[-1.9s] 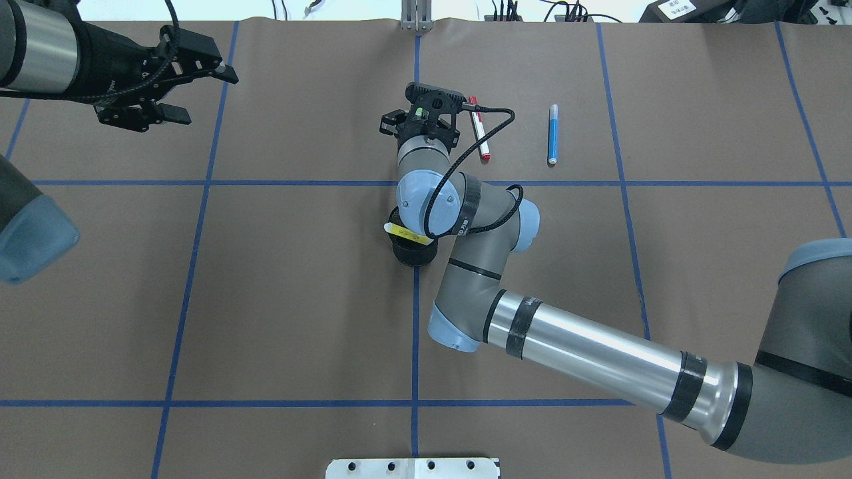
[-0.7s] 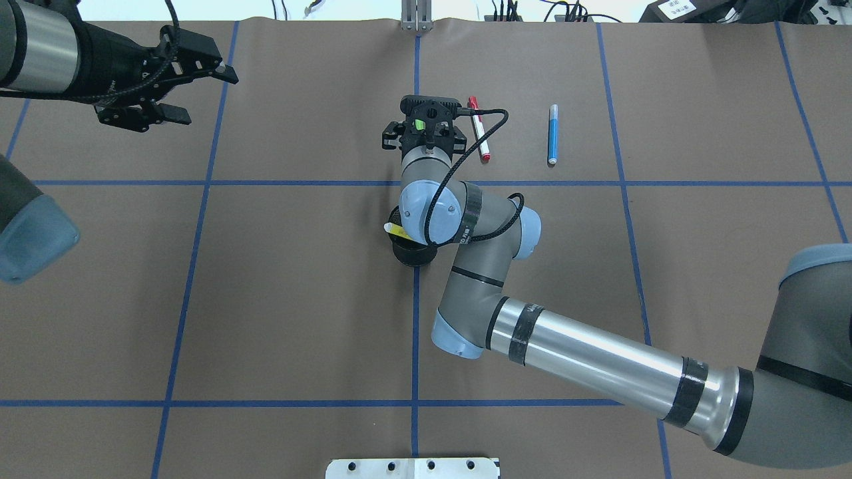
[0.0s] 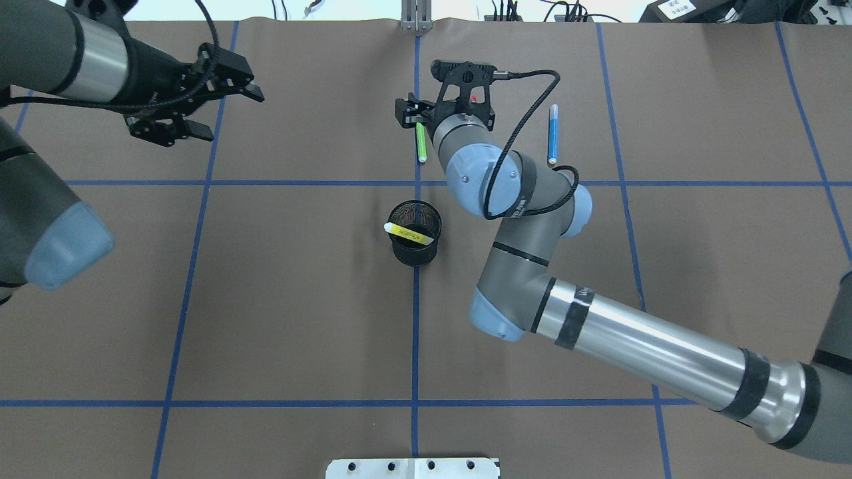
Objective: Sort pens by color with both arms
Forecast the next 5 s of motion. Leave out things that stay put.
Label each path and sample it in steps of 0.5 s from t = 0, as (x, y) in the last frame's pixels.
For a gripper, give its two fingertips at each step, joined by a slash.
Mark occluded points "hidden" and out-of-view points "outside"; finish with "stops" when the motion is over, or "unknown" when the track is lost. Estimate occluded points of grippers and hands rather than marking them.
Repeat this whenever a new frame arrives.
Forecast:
robot's left gripper: (216, 133)/(262, 98) (306, 185)/(352, 154) (332, 218)/(378, 187) (348, 225)/(390, 191) (360, 220)/(399, 185) (380, 237)/(415, 197) (392, 249)/(423, 212) (388, 243)/(419, 206) (388, 240)/(416, 207) (390, 239)/(414, 210) (398, 230)/(408, 218)
robot's right gripper: (414, 99)/(463, 101) (483, 114)/(531, 117) (554, 152)/(599, 157) (600, 146)/(642, 158) (611, 146)/(652, 162) stops

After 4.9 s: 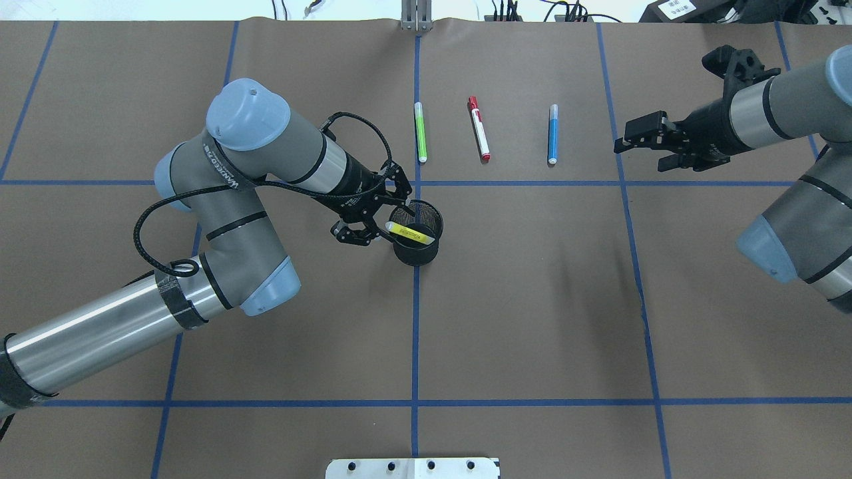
yellow marker: (410, 233) (412, 227) (409, 202) (380, 163) (343, 121) (318, 93) (321, 100) (323, 107) (327, 112) (332, 115) (341, 120)
robot's left gripper: (397, 232)/(409, 217) (399, 225)/(406, 217) (394, 199)/(401, 190) (361, 149)/(368, 139) (325, 85)/(332, 76) (313, 102)/(321, 96) (321, 108)/(329, 104) (327, 107)/(335, 102) (329, 108)/(337, 103) (330, 109)/(338, 105) (322, 115)/(341, 104)
robot's right gripper: (617, 149)/(657, 166) (617, 149)/(657, 165) (617, 149)/(657, 166) (614, 145)/(655, 161) (607, 128)/(648, 145) stops

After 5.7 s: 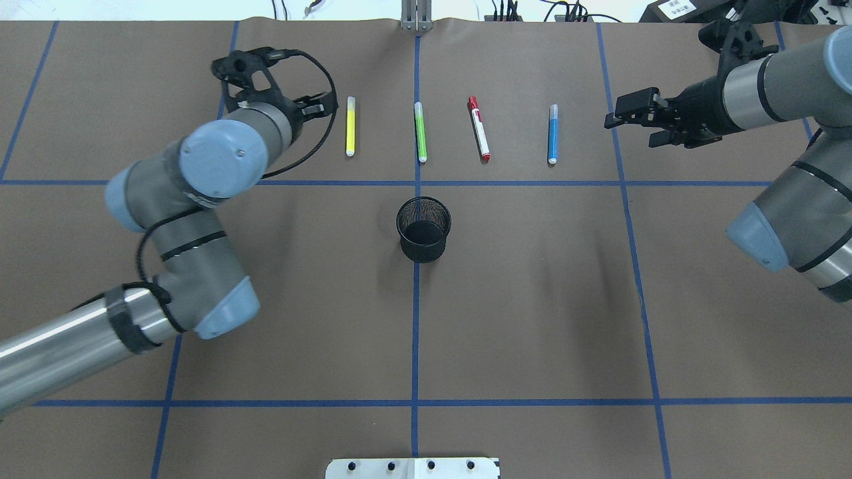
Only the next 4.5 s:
robot's left gripper: (271, 110)/(319, 99) (102, 124)/(158, 131) outside/(31, 183) outside outside outside outside outside outside outside
robot's right gripper: (609, 123)/(650, 140) (656, 108)/(698, 123) (744, 143)/(793, 139) (767, 168)/(815, 162) (789, 165)/(838, 158) (798, 168)/(847, 159) (818, 175)/outside (822, 180)/outside (833, 170)/outside (837, 165)/outside

